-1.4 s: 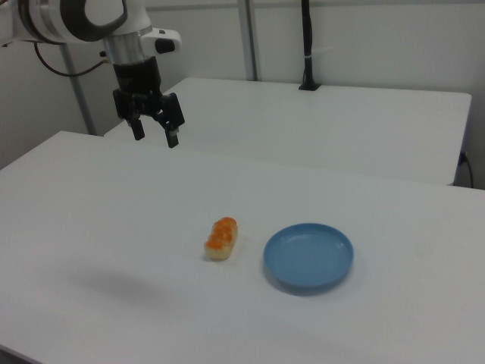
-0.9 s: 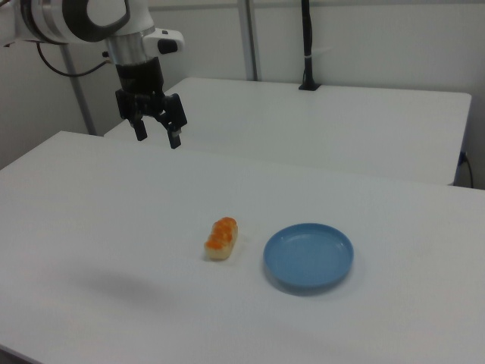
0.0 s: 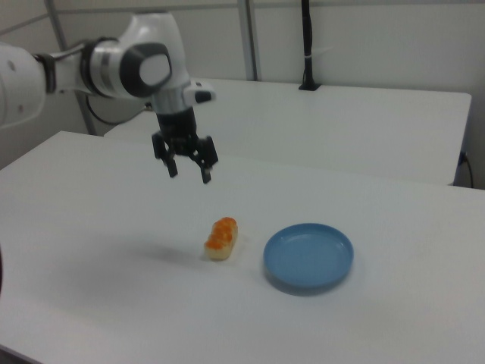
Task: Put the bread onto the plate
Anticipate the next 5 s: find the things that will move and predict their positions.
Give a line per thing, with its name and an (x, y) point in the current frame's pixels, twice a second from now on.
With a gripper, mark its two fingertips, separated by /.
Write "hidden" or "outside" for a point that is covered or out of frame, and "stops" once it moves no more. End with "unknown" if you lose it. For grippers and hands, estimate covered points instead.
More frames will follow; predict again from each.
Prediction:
orange-topped bread: (221, 238) (221, 238) (222, 238) (226, 234) (253, 239) (288, 247) (306, 250) stops
gripper: (206, 182)/(175, 176) (228, 223)/(197, 222) (237, 237)/(210, 236) (230, 240)/(215, 239) (259, 221)/(244, 219) (307, 240)/(289, 238) (320, 252)/(296, 250) (308, 220)/(274, 218) (228, 157)/(200, 153) (174, 138)/(146, 133) (170, 142)/(141, 135)

